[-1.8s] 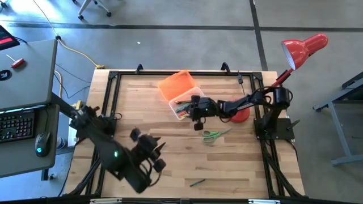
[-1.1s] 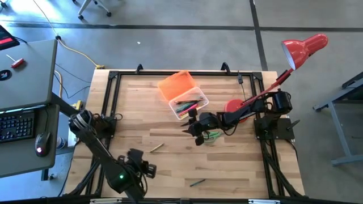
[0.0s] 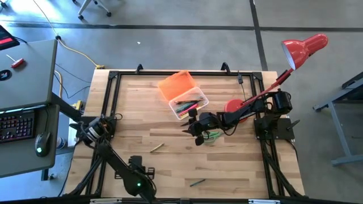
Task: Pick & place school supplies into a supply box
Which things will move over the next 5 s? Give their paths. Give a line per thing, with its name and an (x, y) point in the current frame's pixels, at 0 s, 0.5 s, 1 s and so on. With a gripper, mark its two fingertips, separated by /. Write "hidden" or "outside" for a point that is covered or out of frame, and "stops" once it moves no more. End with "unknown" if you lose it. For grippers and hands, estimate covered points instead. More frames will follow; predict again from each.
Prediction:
robot's left gripper: (132, 169)/(138, 169) (138, 167)/(144, 167) (135, 166)/(141, 166) (141, 163)/(141, 163) (137, 150)/(141, 150) (137, 156)/(139, 155) (138, 164)/(142, 164) (139, 162)/(141, 162) (137, 155)/(140, 155) (135, 146)/(138, 146) (146, 143)/(147, 144)
robot's right gripper: (182, 131)/(181, 127) (182, 131)/(181, 127) (182, 131)/(181, 127) (182, 131)/(181, 127) (182, 131)/(181, 127) (182, 131)/(181, 128) (182, 132)/(182, 128) (182, 132)/(182, 128) (182, 132)/(182, 128) (182, 132)/(182, 128) (184, 142)/(183, 138)

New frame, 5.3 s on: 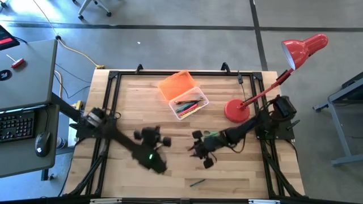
teal crayon: (197, 182) (197, 182) (197, 182) (197, 182) (197, 182) (196, 182) (196, 181) (194, 148) (192, 114) (190, 101) (190, 101)
robot's left gripper: (158, 126)/(159, 127) (189, 102)/(190, 102) (186, 101)/(189, 103) (192, 97)/(195, 99) (196, 77)/(200, 80) (189, 84)/(192, 88) (170, 139)/(173, 144) (159, 163)/(161, 167) (160, 162)/(163, 166) (167, 155)/(169, 159) (158, 155)/(160, 158)
robot's right gripper: (189, 155)/(188, 151) (196, 165)/(195, 161) (201, 169)/(200, 165) (200, 180)/(198, 176) (201, 183)/(199, 179) (199, 182)/(198, 178) (196, 176)/(196, 176) (187, 145)/(187, 145) (190, 107)/(190, 106) (194, 102)/(194, 101) (191, 105)/(191, 101)

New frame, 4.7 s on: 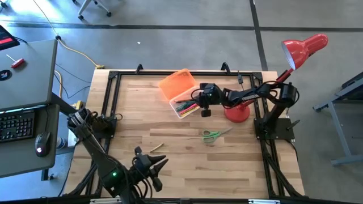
pale yellow crayon: (157, 147) (157, 147) (157, 147) (157, 147) (157, 147) (157, 147) (157, 147) (157, 146) (158, 144) (173, 135) (194, 115)
robot's left gripper: (166, 156)/(169, 160) (157, 153)/(160, 156) (161, 147)/(163, 150) (158, 147)/(160, 150) (156, 145)/(158, 148) (157, 146)/(159, 149) (157, 144)/(159, 147) (159, 141)/(161, 144) (160, 141)/(160, 142) (173, 136)/(174, 137) (198, 107)/(199, 108)
robot's right gripper: (194, 102)/(193, 99) (190, 112)/(190, 108) (198, 139)/(196, 135) (200, 145)/(198, 141) (200, 144)/(198, 141) (200, 144)/(198, 141) (200, 144)/(198, 141) (200, 145)/(198, 141) (200, 145)/(198, 141) (199, 156)/(197, 151) (201, 161)/(200, 157)

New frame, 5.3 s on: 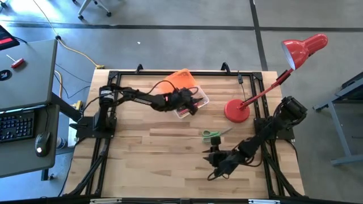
green-handled scissors: (214, 135) (214, 135) (214, 135) (213, 135) (207, 129) (194, 115) (187, 107) stops
pale yellow crayon: (197, 101) (193, 102) (189, 102) (188, 103) (188, 103) hidden hidden hidden hidden hidden hidden
robot's left gripper: (194, 98)/(195, 99) (192, 94)/(194, 96) (196, 94)/(196, 94) (183, 114)/(183, 115) (171, 118)/(172, 119) (171, 118)/(173, 119) (172, 118)/(173, 119) (172, 119)/(172, 119) (170, 117)/(170, 117) (154, 83)/(154, 83) (155, 71)/(155, 71)
robot's right gripper: (203, 158)/(202, 154) (214, 150)/(213, 146) (210, 144)/(210, 140) (208, 143)/(207, 140) (205, 141)/(205, 141) (188, 123)/(188, 123) (185, 114)/(185, 113) (183, 111)/(182, 108) (184, 103)/(183, 100) (194, 112)/(194, 112) (200, 114)/(200, 114)

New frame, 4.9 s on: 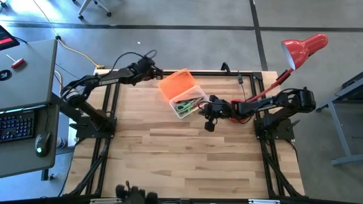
clear supply box with orange lid: (183, 93) (184, 94) (185, 95) (187, 96) (189, 99) (189, 100) (188, 101) (188, 102) (188, 104) (187, 107) (186, 107)
robot's left gripper: (153, 72)/(153, 72) (162, 79)/(162, 79) (173, 78)/(173, 78) (179, 79)/(179, 79) (188, 99)/(188, 99) (187, 104)/(187, 104) (181, 106)/(181, 106) (177, 107)/(177, 107) (175, 107)/(175, 107) (174, 107)/(174, 107) (152, 115)/(152, 115)
robot's right gripper: (198, 113)/(198, 113) (202, 113)/(202, 113) (202, 111)/(202, 111) (203, 112)/(203, 112) (203, 111)/(203, 111) (200, 117)/(200, 117) (200, 96)/(200, 96) (200, 104)/(200, 104) (197, 114)/(197, 114) (201, 112)/(201, 112) (232, 112)/(232, 112)

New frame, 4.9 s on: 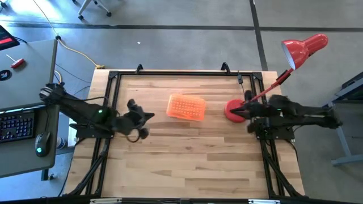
robot's left gripper: (155, 114)/(155, 114) (146, 119)/(146, 120) (141, 116)/(141, 116) (142, 129)/(142, 131) stops

